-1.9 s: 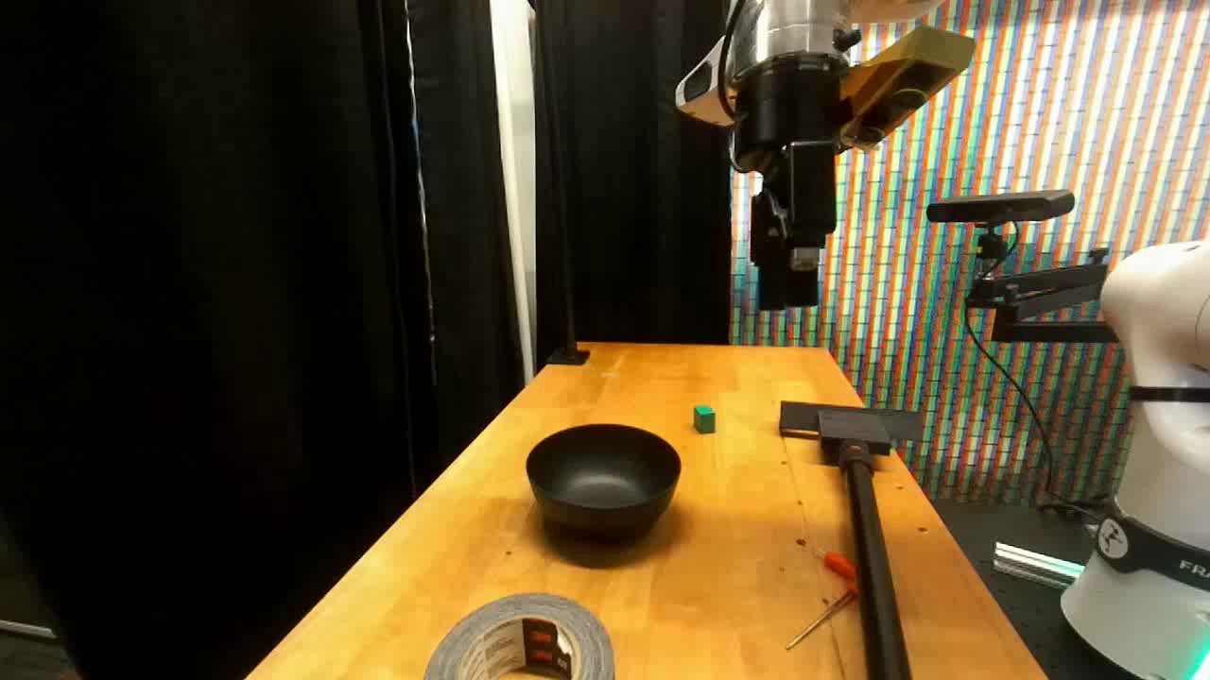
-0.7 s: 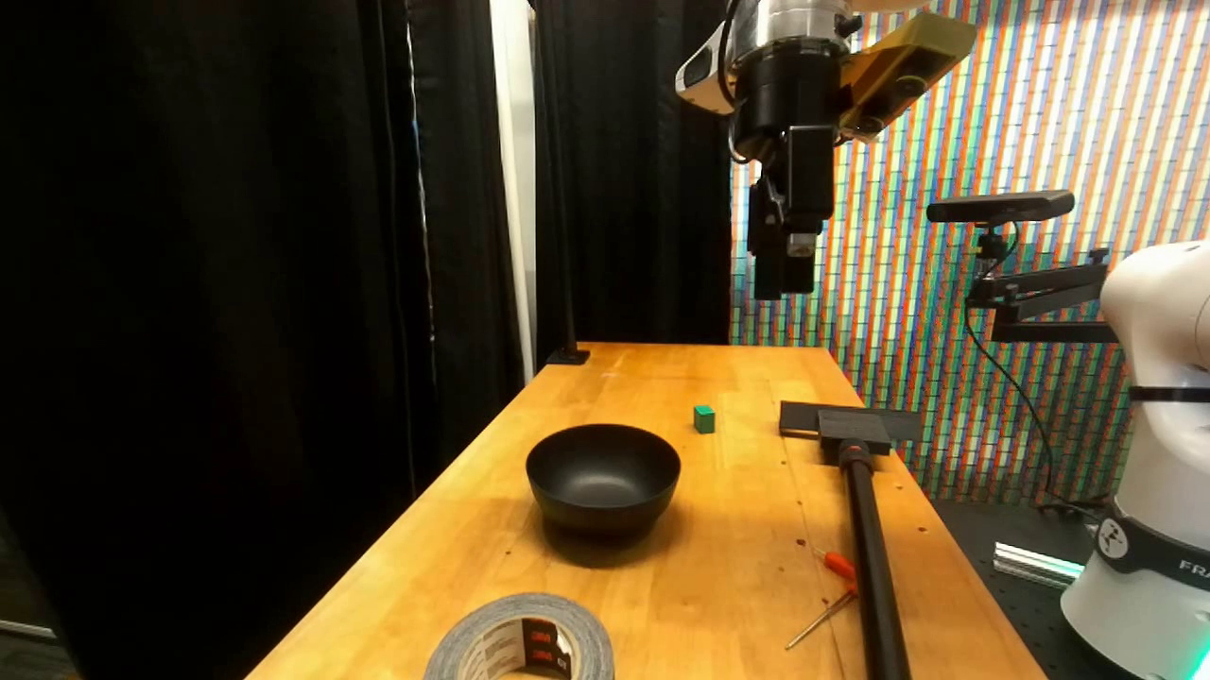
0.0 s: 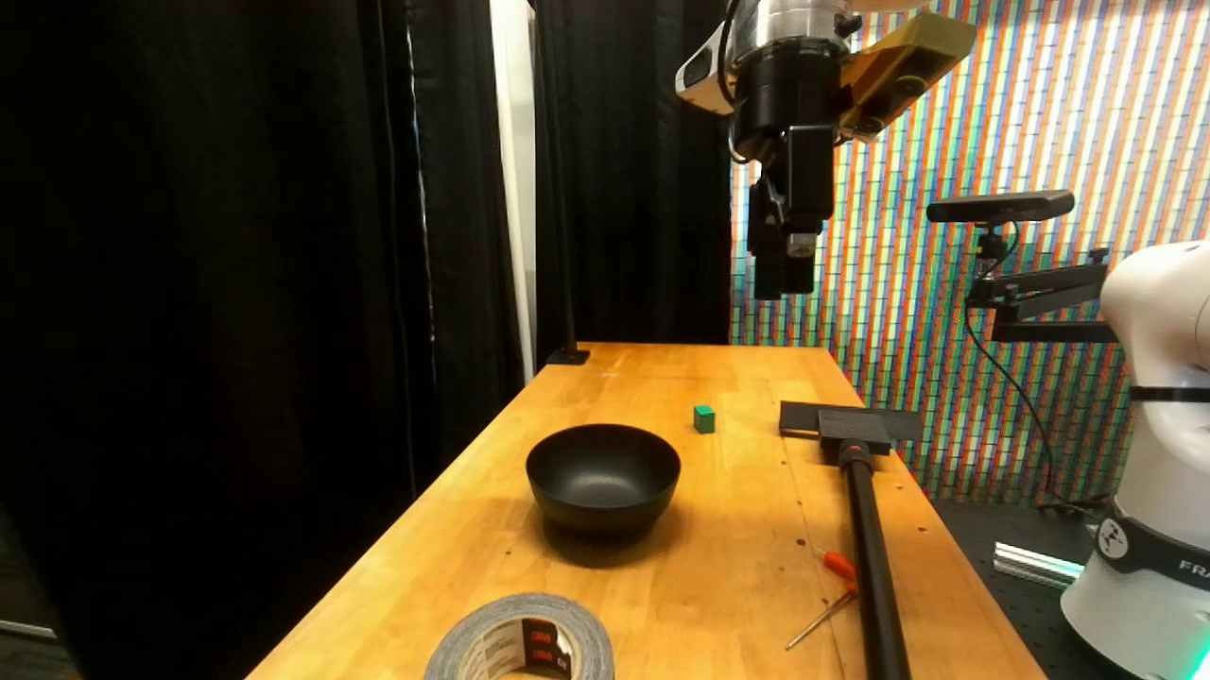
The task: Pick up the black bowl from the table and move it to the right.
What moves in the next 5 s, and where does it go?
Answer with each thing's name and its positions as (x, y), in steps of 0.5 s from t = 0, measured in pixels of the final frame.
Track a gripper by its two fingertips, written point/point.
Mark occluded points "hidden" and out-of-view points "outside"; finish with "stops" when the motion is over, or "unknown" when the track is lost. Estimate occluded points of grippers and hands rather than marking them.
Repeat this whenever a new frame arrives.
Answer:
gripper: (767, 299)/(795, 295) (767, 299)/(795, 295) (767, 299)/(795, 295) (767, 299)/(795, 295) (761, 299)/(789, 297) (697, 271)/(725, 271) (666, 278)/(694, 282) (663, 301)/(691, 306) (651, 341)/(678, 351) (628, 359)/(646, 372) (609, 390)/(624, 407)

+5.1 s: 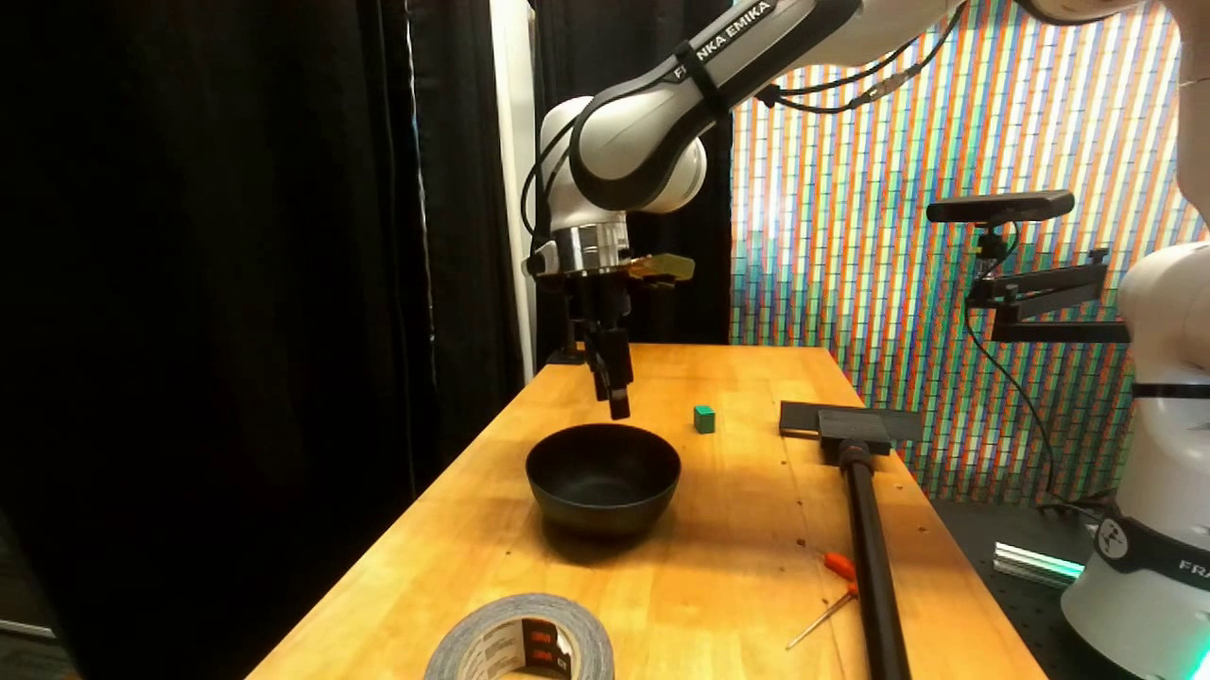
black bowl: (603, 482) (603, 482) (603, 482) (610, 482) (648, 471) (682, 431) (689, 396) (692, 367) stops
gripper: (606, 400)/(622, 418) (611, 412)/(626, 430) (617, 425)/(632, 444) (622, 437)/(632, 450) (644, 420)/(645, 421) (665, 390)/(666, 391) (678, 350)/(678, 350) (694, 331)/(694, 331) (708, 341)/(708, 342) stops

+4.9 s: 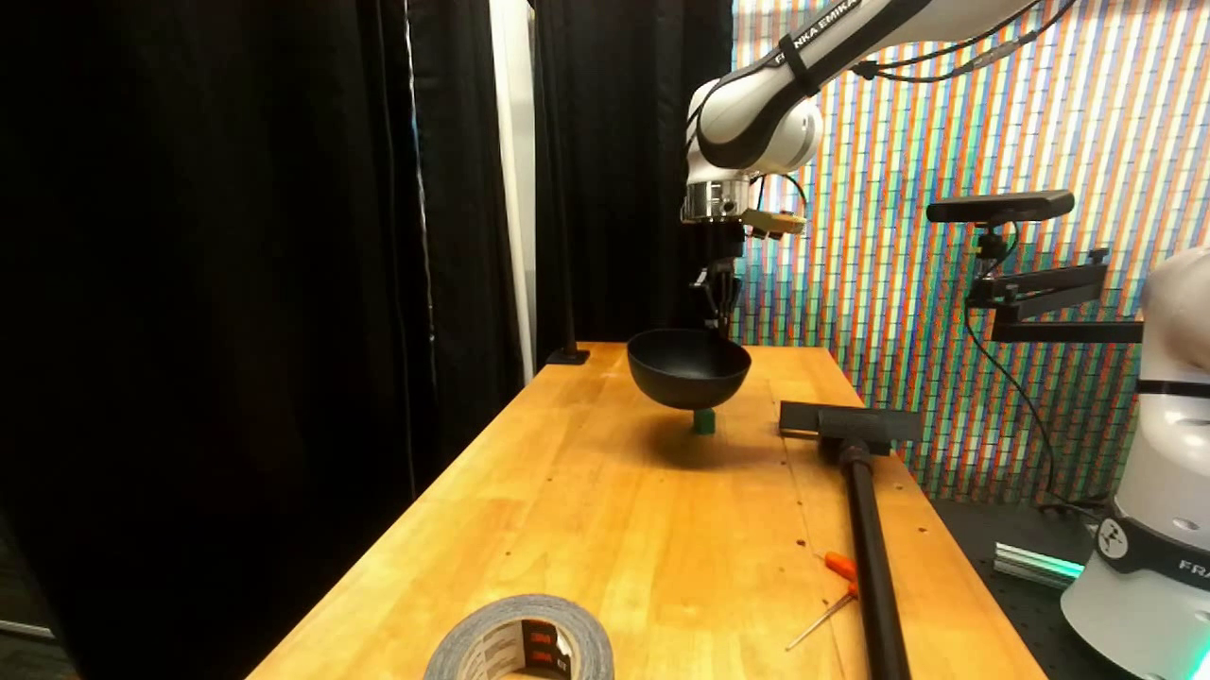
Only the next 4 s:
black bowl: (688, 366) (669, 357) (651, 347) (633, 339) (631, 358) (629, 376) (624, 394) (618, 403) (616, 406)
gripper: (718, 343)/(716, 343) (694, 326)/(693, 327) (677, 318)/(675, 318) (674, 321)/(672, 321) (670, 343)/(668, 344) (669, 360)/(667, 360) (665, 373)/(664, 373) (661, 382)/(658, 383) (664, 385)/(654, 387)

